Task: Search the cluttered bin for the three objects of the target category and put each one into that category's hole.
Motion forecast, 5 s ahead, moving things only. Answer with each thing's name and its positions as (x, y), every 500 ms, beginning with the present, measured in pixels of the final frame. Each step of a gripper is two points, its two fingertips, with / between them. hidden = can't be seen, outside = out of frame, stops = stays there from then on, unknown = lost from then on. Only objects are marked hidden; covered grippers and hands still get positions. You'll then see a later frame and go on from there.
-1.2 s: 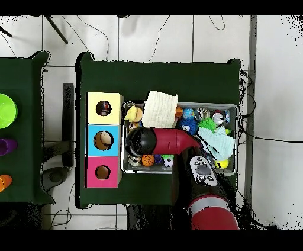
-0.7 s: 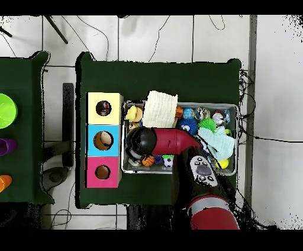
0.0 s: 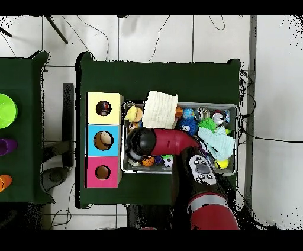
small orange basketball: (148, 160) (149, 160) (149, 160) (150, 161) (151, 161) (153, 161) stops
small purple block: (158, 160) (159, 160) (159, 161) (160, 161) (161, 162) (163, 163) (163, 163) stops
green spiky ball: (167, 152) hidden hidden hidden hidden hidden hidden (177, 154) stops
gripper: (144, 149)/(144, 149) (144, 155)/(144, 155) (143, 155)/(143, 155) (143, 155)/(143, 155) (145, 155)/(145, 155) (146, 155)/(146, 155) (146, 155)/(146, 155) (146, 155)/(146, 155) (146, 155)/(146, 155) (146, 155)/(146, 155) (149, 154)/(149, 154)

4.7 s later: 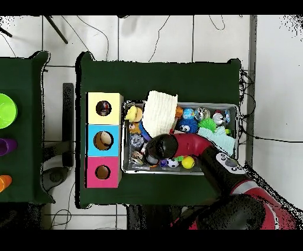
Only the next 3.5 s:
gripper: (147, 155)/(147, 155) (150, 154)/(150, 154) (154, 153)/(154, 153) stops

